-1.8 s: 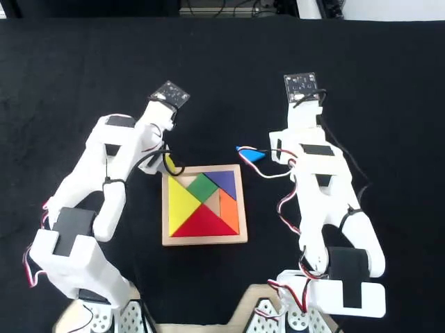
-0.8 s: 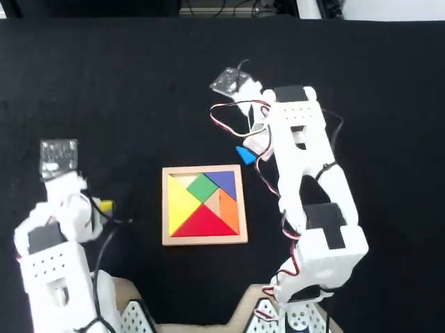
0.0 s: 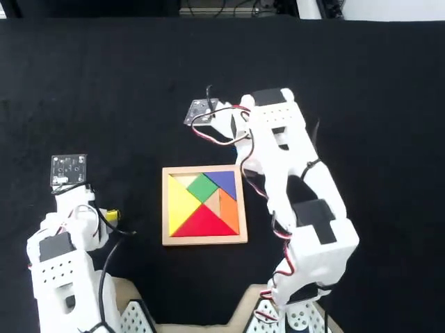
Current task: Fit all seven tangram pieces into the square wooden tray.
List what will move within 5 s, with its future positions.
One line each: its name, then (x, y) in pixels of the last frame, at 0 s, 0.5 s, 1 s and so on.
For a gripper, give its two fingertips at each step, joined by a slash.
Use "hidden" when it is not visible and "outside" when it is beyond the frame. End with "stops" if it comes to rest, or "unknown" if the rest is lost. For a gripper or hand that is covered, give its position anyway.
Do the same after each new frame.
small blue triangle: hidden hidden hidden hidden (248, 155) (248, 155) (248, 155) (245, 153) (239, 153) (233, 154) (232, 154)
right gripper: (254, 164)/(260, 150) (248, 166)/(255, 149) (247, 165)/(254, 148) (248, 162)/(254, 146) (252, 161)/(259, 145) (252, 161)/(257, 147) (250, 162)/(255, 149) (248, 160)/(253, 147) (245, 159)/(250, 146) (241, 159)/(247, 146) (239, 159)/(244, 147)

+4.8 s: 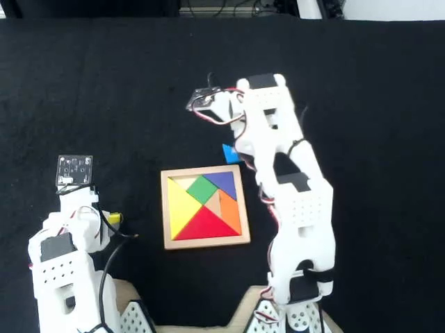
right gripper: (241, 159)/(246, 146) (236, 160)/(242, 147) (231, 160)/(238, 148) (228, 160)/(237, 149) (225, 161)/(236, 149) (223, 161)/(236, 149) (224, 161)/(236, 150) (226, 162)/(237, 150) (227, 160)/(237, 151) (225, 160)/(233, 151) (218, 162)/(224, 153)

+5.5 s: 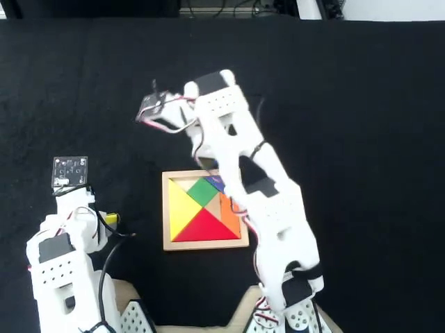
square wooden tangram tray: (205, 209) (205, 209) (205, 209) (205, 209) (205, 209) (205, 209) (205, 209) (205, 209) (205, 209) (205, 207) (205, 200)
right gripper: (211, 164)/(215, 154) (203, 177)/(204, 166) (197, 183)/(198, 172) (192, 185)/(193, 174) (190, 187)/(191, 176) (191, 187)/(191, 174) (193, 194)/(194, 183) (200, 217)/(201, 207) (207, 239)/(209, 232) (201, 251)/(203, 244) (204, 241)/(206, 235)

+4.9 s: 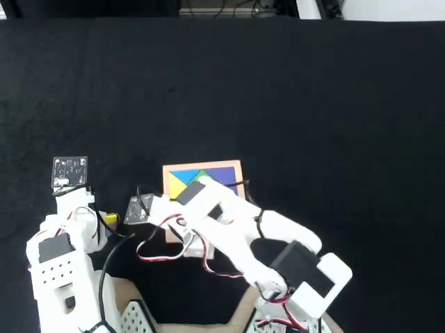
left gripper: (118, 216)/(89, 216) (118, 216)/(89, 216) (121, 199)/(86, 201) (123, 181)/(82, 186) (126, 163)/(79, 171) (124, 182)/(97, 187) (124, 198)/(98, 202) (124, 213)/(99, 217) (133, 217)/(109, 219) (129, 216)/(104, 219) (129, 216)/(104, 219)
right gripper: (205, 243)/(207, 237) (202, 233)/(204, 227) (228, 211)/(233, 206) (255, 189)/(263, 185) (282, 166)/(292, 164) (287, 185)/(296, 183) (287, 198)/(295, 197) (287, 212)/(294, 211) stops

